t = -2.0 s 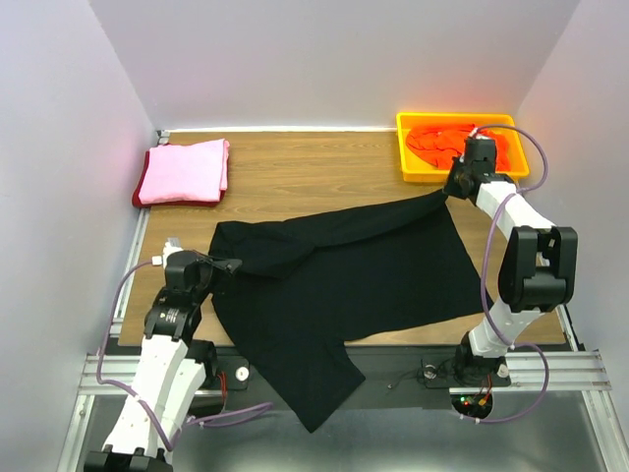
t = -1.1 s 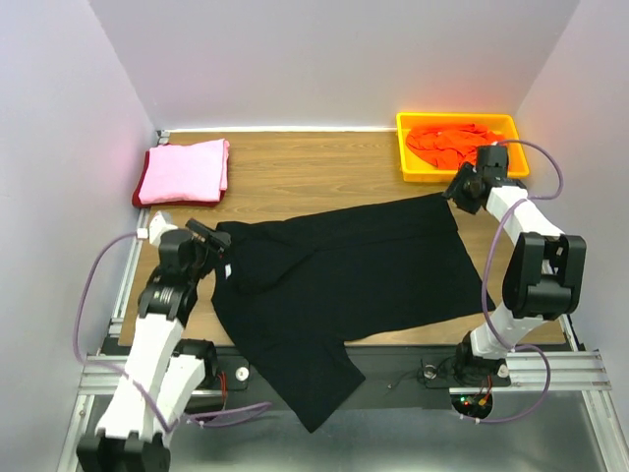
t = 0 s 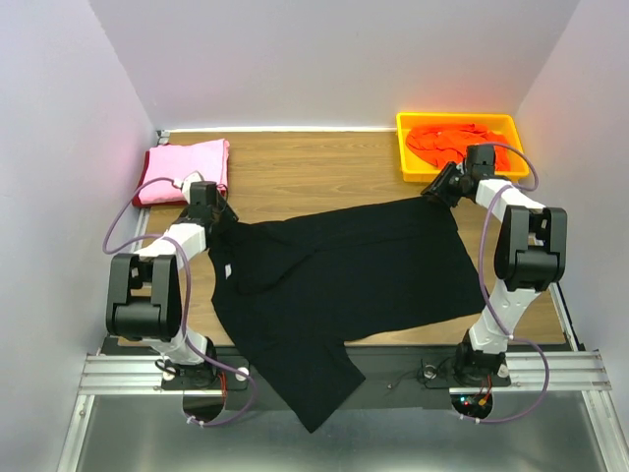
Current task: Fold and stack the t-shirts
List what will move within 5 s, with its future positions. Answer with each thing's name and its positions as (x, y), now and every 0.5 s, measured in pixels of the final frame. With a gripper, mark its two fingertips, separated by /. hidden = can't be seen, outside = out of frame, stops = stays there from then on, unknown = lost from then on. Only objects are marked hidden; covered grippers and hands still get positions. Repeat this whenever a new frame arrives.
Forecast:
robot's left gripper: (219, 225)/(231, 216) (219, 230)/(227, 225) (220, 225)/(220, 225) (222, 206)/(234, 199) (263, 198)/(286, 200) (296, 244)/(303, 248) (295, 247)/(301, 252) (291, 248)/(297, 254) (289, 250)/(296, 256) (291, 254)/(292, 255) (292, 255)/(292, 255)
robot's right gripper: (421, 193)/(426, 198) (418, 198)/(423, 202) (438, 207)/(440, 210) (450, 210)/(453, 214) (421, 210)/(437, 219) (423, 219)/(440, 227) (424, 224)/(441, 232) stops

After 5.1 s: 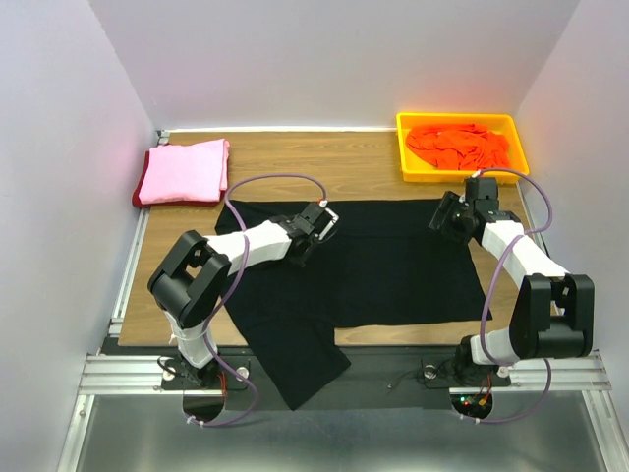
robot's left gripper: (293, 255)/(293, 255) (303, 252)/(303, 252) (313, 258)/(313, 258) (304, 258)/(323, 268) (245, 253)/(268, 248) (252, 261)/(275, 256) (251, 266)/(270, 260) (263, 266)/(268, 264) (250, 269)/(263, 263) (229, 218)/(245, 209) (231, 212)/(239, 207)
robot's right gripper: (426, 226)/(443, 235) (426, 226)/(443, 235) (426, 226)/(443, 235) (426, 225)/(443, 234) (422, 219)/(438, 228) (420, 220)/(436, 228) (419, 220)/(435, 229) (419, 220)/(435, 229) (421, 219)/(438, 227) (429, 203)/(441, 210) (427, 206)/(439, 213)

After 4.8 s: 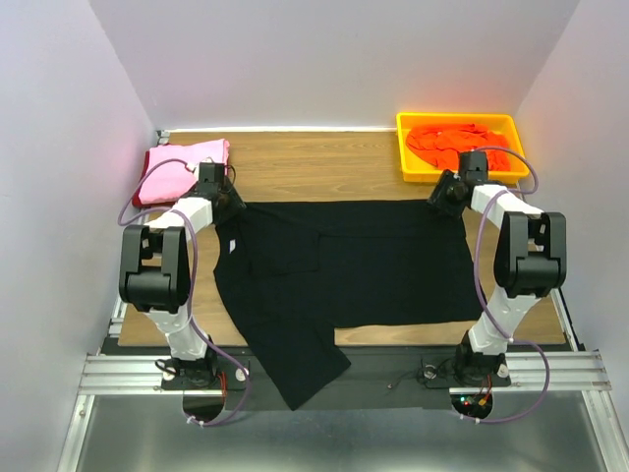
black t-shirt: (340, 277) (340, 277) (341, 277) (341, 277) (341, 277) (342, 272) (344, 255) stops
robot's left gripper: (227, 215)/(240, 208) (234, 213)/(234, 213) (229, 221)/(230, 220) (226, 210)/(244, 201) (236, 238)/(255, 230) (243, 247)/(260, 242) (249, 218)/(264, 213) (225, 229)/(248, 219) (237, 290)/(252, 284) (245, 298)/(258, 292) (242, 303)/(254, 297)
robot's right gripper: (427, 204)/(439, 211) (431, 209)/(443, 216) (442, 206)/(452, 214) (443, 200)/(454, 209) (443, 225)/(455, 234) (441, 227)/(451, 234) (445, 206)/(455, 213) (451, 205)/(473, 220) (447, 243)/(471, 259) (440, 243)/(464, 259) (432, 247)/(454, 264)

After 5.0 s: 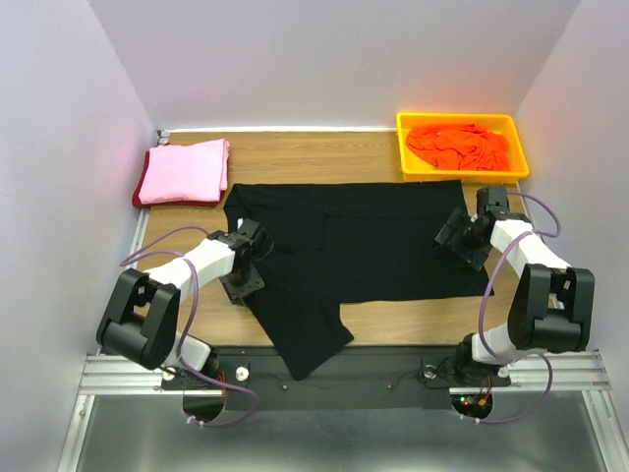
black t-shirt: (344, 255) (344, 255) (344, 255) (343, 255) (343, 255) (341, 252) (340, 245) (337, 234) (334, 231) stops
robot's left gripper: (242, 303)/(254, 297) (248, 299)/(256, 295) (252, 294)/(252, 294) (251, 285)/(251, 285) (251, 286)/(251, 286) (247, 283)/(247, 283) (240, 271)/(240, 271) (238, 250)/(238, 250) (237, 248)/(237, 248) (235, 245)/(235, 245) (221, 245)/(244, 236)
robot's right gripper: (432, 247)/(454, 264) (433, 247)/(455, 264) (445, 251)/(468, 268) (475, 279)/(488, 290) (476, 286)/(483, 293) (479, 287)/(479, 287) (484, 262)/(484, 262) (477, 239)/(477, 239) (466, 233)/(466, 233) (460, 235)/(460, 235) (449, 224)/(464, 234)

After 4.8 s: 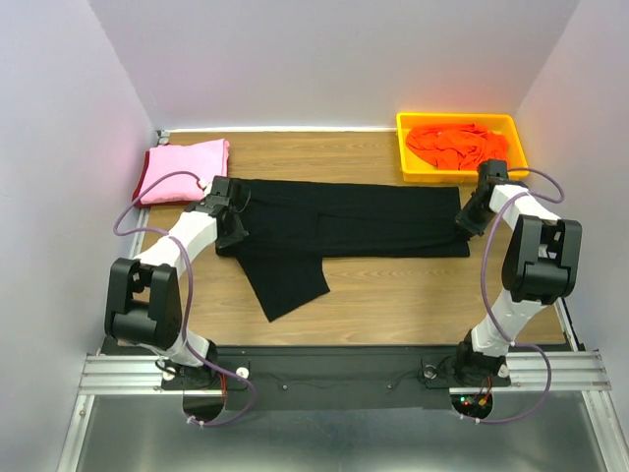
black t-shirt: (331, 230) (331, 230) (331, 230) (331, 230) (331, 230) (335, 224) (338, 221) stops
robot's left gripper: (233, 242)/(234, 242) (219, 242)/(244, 231) (251, 298)/(274, 291) (262, 315)/(277, 311) (273, 314)/(273, 314) (273, 277)/(273, 277) (261, 206)/(261, 206) (268, 181)/(268, 181) (268, 174)/(268, 174) (271, 175)/(271, 175) (266, 196)/(266, 196)
robot's right gripper: (459, 234)/(460, 236) (407, 208)/(423, 214) (341, 262)/(353, 263) (322, 286)/(331, 286) (321, 289)/(321, 289) (310, 265)/(310, 265) (311, 208)/(311, 208) (315, 200)/(315, 200) (322, 188)/(322, 188) (323, 195)/(323, 195) (320, 198)/(320, 198)

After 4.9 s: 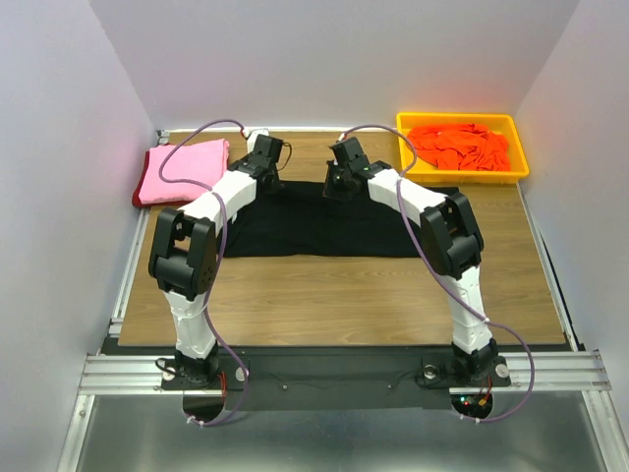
robot's left gripper: (268, 188)/(268, 188) (265, 212)/(265, 212) (266, 215)/(266, 215) (244, 204)/(265, 197) (232, 241)/(240, 238) (226, 245)/(230, 243) (218, 250)/(225, 246) (221, 231)/(231, 224) (234, 224)/(255, 215) (271, 210)/(285, 207) (277, 202)/(296, 202)
robot's right gripper: (323, 197)/(323, 197) (319, 206)/(319, 206) (320, 214)/(320, 214) (365, 196)/(378, 201) (440, 236)/(447, 243) (453, 242)/(458, 249) (461, 246)/(466, 254) (455, 215)/(459, 222) (420, 204)/(433, 212) (419, 222)/(435, 227) (417, 244)/(433, 250)

